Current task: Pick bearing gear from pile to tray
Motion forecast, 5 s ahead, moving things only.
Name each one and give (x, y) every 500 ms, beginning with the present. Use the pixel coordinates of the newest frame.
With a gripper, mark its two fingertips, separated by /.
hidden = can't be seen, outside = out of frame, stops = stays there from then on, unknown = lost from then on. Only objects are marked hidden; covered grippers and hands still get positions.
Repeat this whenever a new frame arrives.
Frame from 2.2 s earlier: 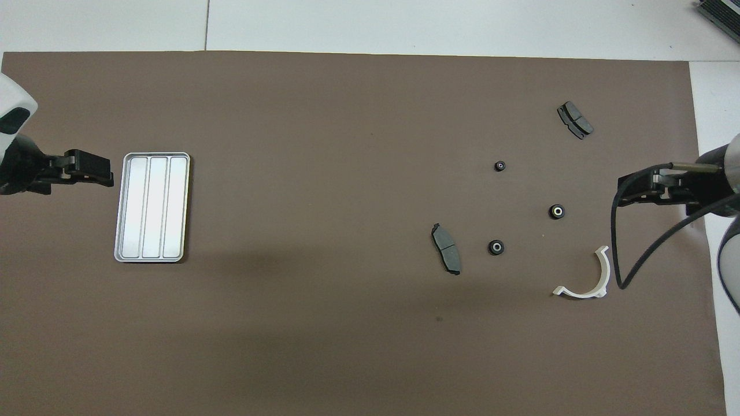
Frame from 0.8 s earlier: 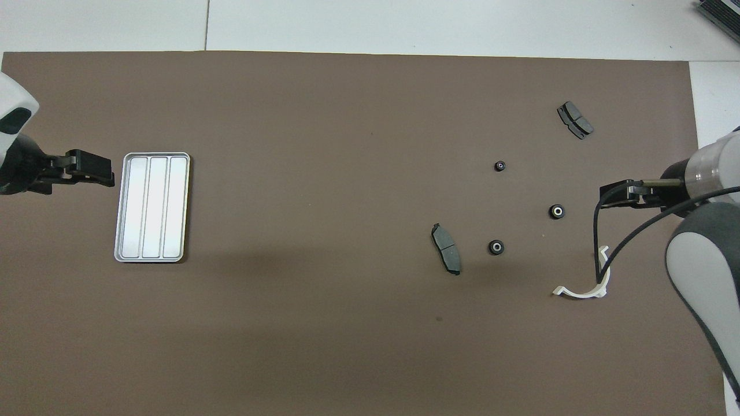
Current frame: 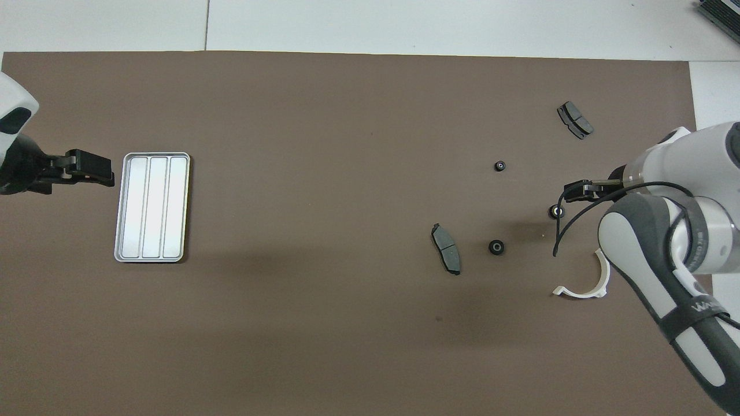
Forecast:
robot's right gripper: (614, 198)/(569, 196) (591, 197)/(551, 196) (580, 204)/(543, 203) (571, 208)/(545, 207) (563, 209)/(547, 209) (558, 201)/(544, 202) (494, 190)/(479, 188) (434, 197)/(419, 194) (383, 197)/(368, 193) (354, 225)/(340, 221) (363, 231)/(331, 224)

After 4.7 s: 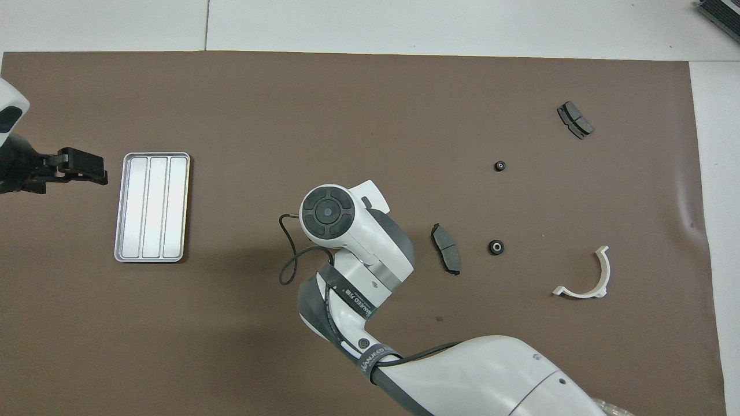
robot's left gripper: (100, 176)/(41, 185) (102, 179)/(43, 187) (160, 172)/(106, 183) (245, 181)/(198, 190) (343, 200)/(303, 210) (358, 216)/(319, 224) (360, 223)/(324, 229) (350, 229)/(333, 232) (349, 230)/(334, 233) (294, 202)/(279, 205) (182, 195)/(166, 195)
robot's right gripper: (356, 231)/(333, 226) (374, 225)/(334, 215) (446, 221)/(404, 213) (500, 228)/(458, 225) (511, 236)/(470, 234) (517, 242)/(478, 241) (509, 246)/(483, 245) (503, 245)/(489, 244) (477, 228)/(463, 226) (440, 219)/(425, 217) (384, 219)/(369, 215)

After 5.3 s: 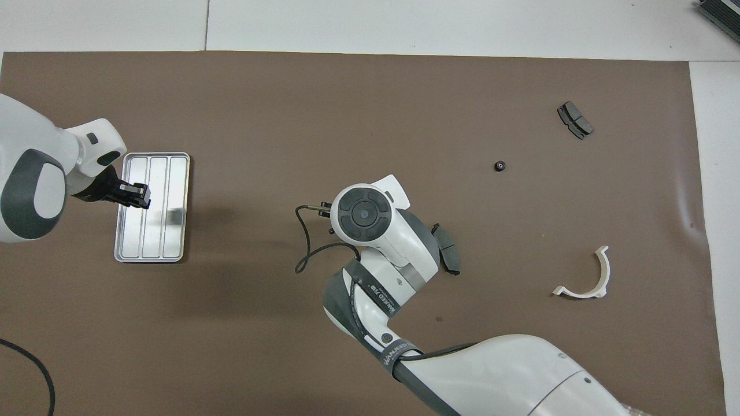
robot's left gripper: (146, 201)/(131, 200) (145, 204)/(128, 202) (149, 203)/(122, 199) (191, 198)/(163, 196) (269, 202)/(242, 207) (341, 206)/(313, 213) (365, 216)/(325, 223) (371, 227)/(332, 233) (365, 229)/(338, 232) (360, 229)/(341, 231) (357, 229)/(342, 231)
robot's right gripper: (363, 217)/(349, 213) (366, 237)/(338, 231) (404, 204)/(364, 195) (461, 166)/(422, 157) (512, 164)/(473, 158) (510, 167)/(481, 164) (509, 164)/(489, 162) (505, 163)/(496, 162) (508, 155)/(498, 153) (491, 155)/(481, 153) (470, 156)/(460, 153)

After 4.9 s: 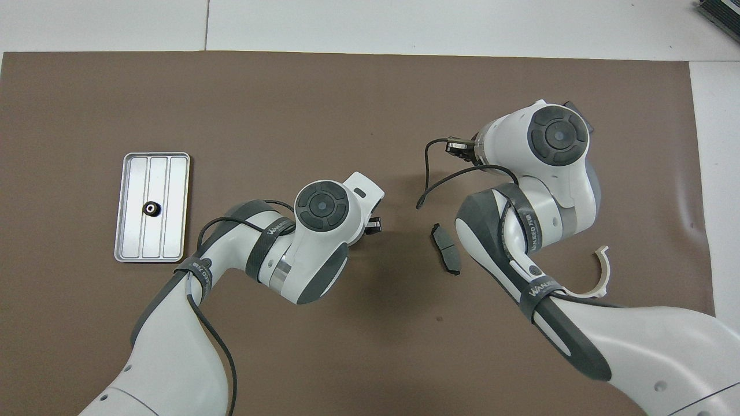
black bearing gear with silver hub: hidden hidden hidden hidden (129, 203) (130, 217) (133, 221) (133, 221) hidden (133, 221) (133, 221)
robot's left gripper: (357, 229)/(343, 231) (348, 224)/(334, 226) (290, 188)/(274, 191) (190, 187)/(174, 186) (127, 201)/(112, 197) (130, 219)/(115, 215) (133, 216)/(100, 206) (213, 204)/(176, 202) (301, 200)/(267, 206) (352, 191)/(322, 198) (367, 217)/(338, 222)
robot's right gripper: (473, 155)/(463, 153) (434, 169)/(423, 167) (380, 195)/(370, 193) (358, 222)/(347, 219) (376, 228)/(338, 219) (445, 177)/(402, 163) (541, 155)/(493, 138) (650, 170)/(590, 155) (708, 187)/(641, 182) (702, 196)/(636, 195) (689, 192)/(625, 191)

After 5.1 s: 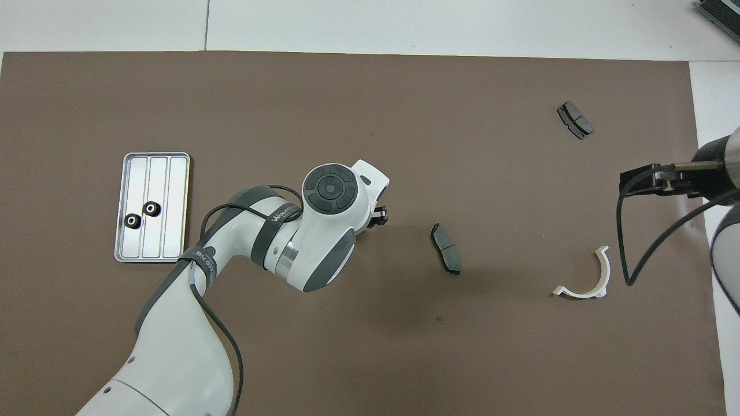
robot's left gripper: (367, 221)/(339, 226) (362, 225)/(338, 229) (356, 226)/(337, 230) (351, 228)/(341, 230) (347, 223)/(337, 225) (290, 187)/(279, 190) (195, 185)/(183, 186) (171, 205)/(161, 204) (173, 207)/(152, 204) (138, 171)/(91, 166) (89, 150)/(34, 146)

